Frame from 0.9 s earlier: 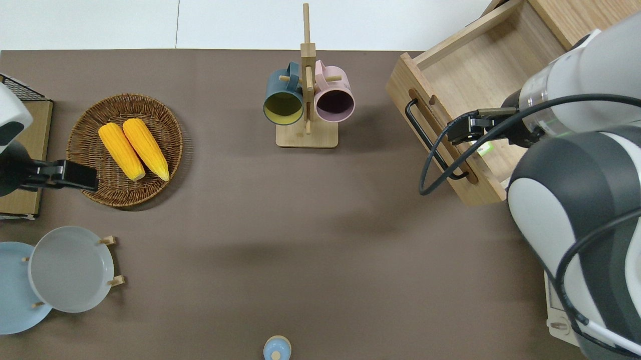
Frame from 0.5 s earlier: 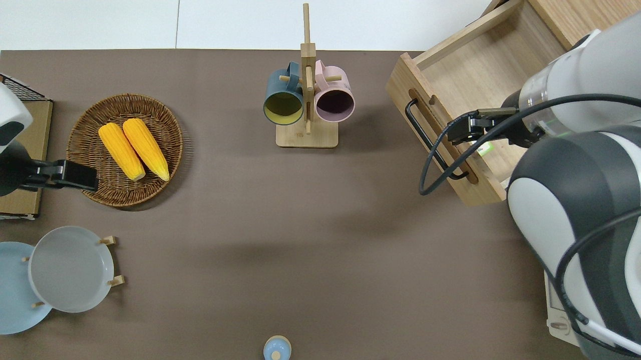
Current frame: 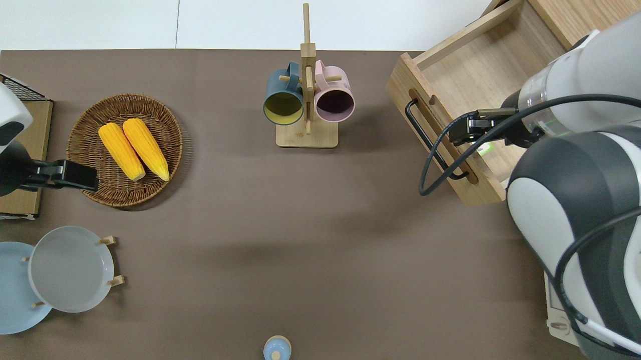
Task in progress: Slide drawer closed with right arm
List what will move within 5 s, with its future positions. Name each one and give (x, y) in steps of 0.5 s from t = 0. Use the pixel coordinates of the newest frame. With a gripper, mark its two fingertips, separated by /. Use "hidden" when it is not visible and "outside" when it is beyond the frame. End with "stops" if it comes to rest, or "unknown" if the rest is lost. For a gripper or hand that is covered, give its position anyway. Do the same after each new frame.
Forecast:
wooden drawer with black handle: (495, 103) (495, 103) (495, 103) (495, 103) (495, 103) (495, 103) (495, 103) (495, 103) (495, 102) (506, 95) (529, 82)
right gripper: (515, 118)/(515, 134) (514, 119)/(514, 135) (507, 120)/(507, 136) (486, 127)/(486, 142) (452, 142)/(455, 155) (446, 142)/(451, 153) (440, 135)/(445, 145) (437, 129)/(443, 139) (439, 124)/(445, 134) (451, 116)/(457, 126) (475, 103)/(481, 113)

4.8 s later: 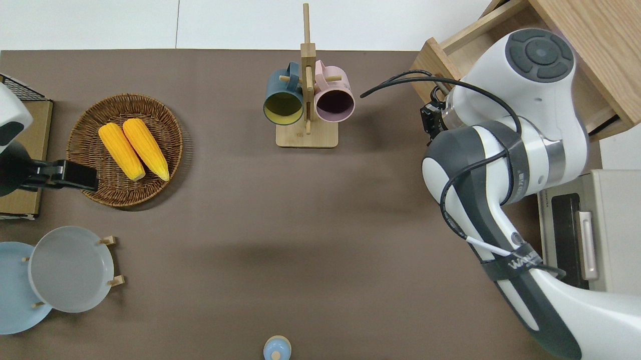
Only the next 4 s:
wooden drawer with black handle: (520, 87) (542, 73) (564, 60) (585, 47) (588, 45) (591, 43) stops
right gripper: (464, 108)/(470, 118) (492, 95)/(498, 105) (520, 81)/(526, 91) (545, 69)/(551, 79) (534, 73)/(540, 83) (523, 77)/(529, 87) (518, 89)/(523, 100) (521, 113)/(525, 126) (527, 130)/(529, 144)

